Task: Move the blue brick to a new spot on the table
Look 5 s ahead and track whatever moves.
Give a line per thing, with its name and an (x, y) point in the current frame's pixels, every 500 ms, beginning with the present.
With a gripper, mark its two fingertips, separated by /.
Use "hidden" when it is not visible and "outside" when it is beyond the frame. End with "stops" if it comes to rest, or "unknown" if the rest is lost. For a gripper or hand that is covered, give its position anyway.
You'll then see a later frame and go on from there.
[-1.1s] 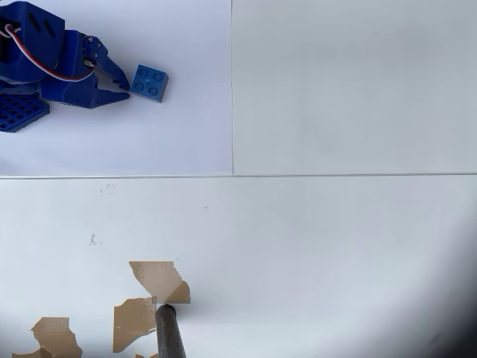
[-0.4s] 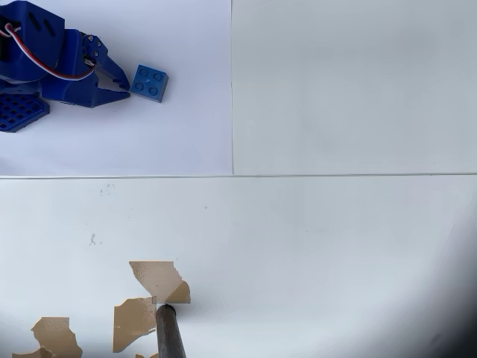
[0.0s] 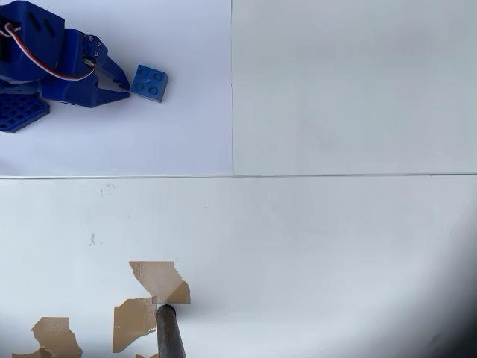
blue toy brick: (150, 83) (150, 83) (150, 83) (150, 83) (150, 83) (150, 83) (151, 84) (165, 109) (132, 184) (89, 227) (79, 228)
gripper: (130, 94)/(130, 93) (130, 94)/(130, 93) (130, 93)/(130, 93) (117, 94)/(118, 90) (139, 102)/(153, 61) (151, 106)/(163, 67) (145, 95)/(150, 76) (153, 108)/(162, 89) (131, 201)/(148, 190) (73, 216)/(92, 212) (62, 217)/(99, 210)

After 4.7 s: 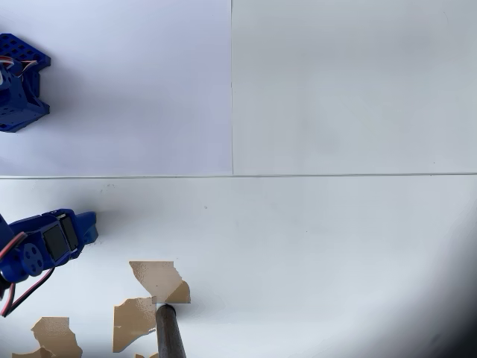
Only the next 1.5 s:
gripper: (68, 219)/(88, 216) (66, 216)/(105, 206) (146, 126)/(152, 114) (128, 73)/(128, 73)

